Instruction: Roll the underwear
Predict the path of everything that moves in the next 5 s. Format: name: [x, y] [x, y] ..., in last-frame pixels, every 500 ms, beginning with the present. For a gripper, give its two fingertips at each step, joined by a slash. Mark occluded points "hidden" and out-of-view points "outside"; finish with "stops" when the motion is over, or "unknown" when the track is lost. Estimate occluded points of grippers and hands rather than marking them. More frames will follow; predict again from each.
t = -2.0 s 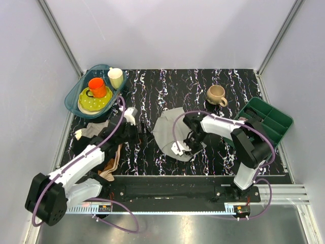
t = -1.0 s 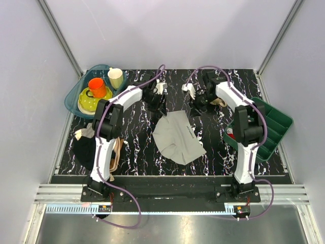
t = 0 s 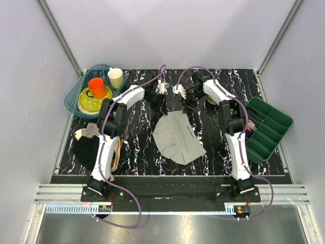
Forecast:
grey underwear: [178, 138] [177, 137] [177, 136] [178, 139] [179, 142] [180, 145] [180, 146] stops
robot's left gripper: [165, 114]/[167, 114] [165, 113]/[165, 113] [165, 109]/[165, 109] [170, 126]/[170, 126] [176, 140]/[176, 140] [181, 145]/[181, 145] [185, 147]/[185, 147] [187, 152]/[187, 152] [179, 152]/[185, 154] [162, 135]/[172, 146] [170, 149]/[175, 164]
robot's right gripper: [184, 113]/[183, 108] [182, 111]/[182, 111] [183, 111]/[183, 111] [188, 121]/[188, 121] [193, 133]/[193, 133] [197, 140]/[197, 140] [200, 142]/[200, 142] [202, 144]/[202, 144] [206, 148]/[205, 143] [204, 153]/[198, 142] [203, 155]/[199, 149]

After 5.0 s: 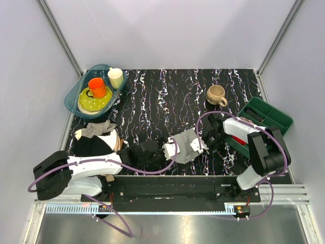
grey underwear: [182, 146] [181, 146] [180, 145] [180, 145] [180, 145] [179, 144] [178, 143] [177, 142] stops
robot's left gripper: [170, 148]/[175, 164] [178, 152]/[182, 167] [184, 151]/[188, 165] [187, 156]/[188, 160] [186, 156]/[186, 156] [179, 145]/[179, 145] [178, 140]/[178, 140] [166, 129]/[171, 132] [147, 136]/[157, 139] [152, 146]/[160, 145] [158, 143]/[159, 142]
robot's right gripper: [203, 155]/[199, 150] [201, 152]/[201, 152] [200, 151]/[200, 151] [200, 150]/[200, 150] [198, 147]/[198, 147] [193, 137]/[193, 137] [191, 132]/[191, 132] [189, 127]/[190, 122] [183, 132]/[180, 123] [180, 136]/[178, 127] [184, 139]/[182, 129]

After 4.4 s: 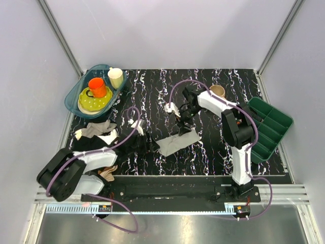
robot's left gripper: [150, 147]/[159, 147] [158, 144]/[160, 143] [152, 129]/[155, 129] [147, 134]/[152, 134] [136, 130]/[145, 131] [135, 134]/[144, 134] [135, 136]/[144, 136] [135, 137]/[144, 137] [136, 137]/[145, 137] [138, 139]/[146, 139] [147, 147]/[154, 145]
robot's right gripper: [180, 135]/[178, 127] [184, 138]/[181, 128] [187, 142]/[184, 131] [182, 137]/[181, 131] [176, 136]/[175, 132] [174, 136]/[174, 133] [174, 136]/[174, 135] [174, 133]/[174, 133] [174, 130]/[174, 130] [176, 126]/[176, 126] [180, 126]/[180, 121]

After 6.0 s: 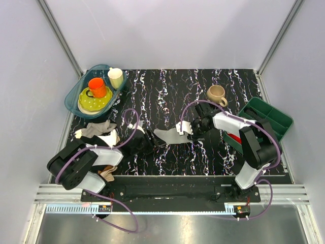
grey underwear: [176, 136] [175, 136] [175, 138] [175, 140] [176, 143] [176, 143] [176, 143] [176, 143] [176, 143] [176, 142] [176, 140]
robot's left gripper: [158, 147]/[165, 142] [155, 146]/[163, 142] [148, 146]/[156, 143] [147, 147]/[155, 144] [149, 139]/[160, 140] [151, 138]/[163, 148] [161, 153]/[168, 168] [168, 157]/[173, 172] [177, 153]/[182, 168] [180, 154]/[184, 164] [181, 157]/[181, 157]
robot's right gripper: [193, 140]/[192, 134] [193, 142]/[193, 140] [188, 150]/[188, 150] [178, 161]/[178, 156] [189, 156]/[182, 139] [192, 167]/[184, 157] [187, 159]/[184, 156] [186, 156]/[185, 155] [186, 155]/[185, 155] [186, 155]/[186, 155] [186, 155]/[185, 152]

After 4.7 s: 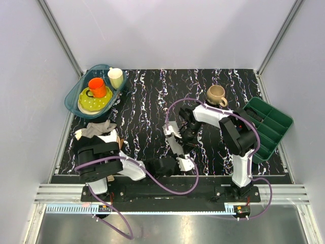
grey underwear: [176, 142] [176, 137] [176, 133] [176, 131] [175, 132] [175, 134] [176, 136] [177, 138] stops
robot's left gripper: [181, 157]/[182, 158] [178, 153]/[178, 153] [178, 148]/[178, 148] [177, 145]/[177, 145] [177, 145]/[177, 144] [167, 140]/[169, 139] [169, 161]/[171, 169] [179, 157]/[182, 167] [184, 156]/[185, 165] [184, 156]/[184, 156] [184, 154]/[184, 154]
robot's right gripper: [186, 155]/[185, 154] [189, 147]/[188, 143] [196, 156]/[190, 141] [185, 157]/[179, 148] [181, 148]/[177, 140] [179, 144]/[179, 143] [184, 155]/[184, 155] [188, 158]/[188, 158] [188, 158]/[187, 158] [188, 158]/[187, 157] [198, 143]/[197, 138]

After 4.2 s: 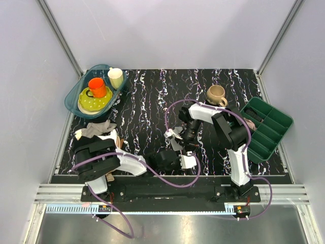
grey underwear: [179, 141] [179, 140] [179, 140] [179, 139] [178, 138] [179, 140] [180, 145] [181, 147] [182, 147] [182, 144] [181, 143]
robot's left gripper: [184, 155]/[185, 161] [184, 155]/[184, 155] [184, 153]/[184, 153] [181, 151]/[181, 151] [180, 150]/[181, 150] [169, 146]/[171, 148] [176, 157]/[178, 165] [180, 156]/[182, 164] [183, 159]/[183, 159] [178, 154]/[178, 154] [179, 153]/[179, 153]
robot's right gripper: [188, 158]/[187, 158] [190, 157]/[188, 154] [202, 144]/[200, 137] [193, 157]/[187, 145] [187, 153]/[183, 146] [185, 151]/[185, 150] [189, 160]/[188, 159] [190, 160]/[189, 159] [190, 158]/[189, 156] [200, 143]/[199, 135] [192, 160]/[184, 145]

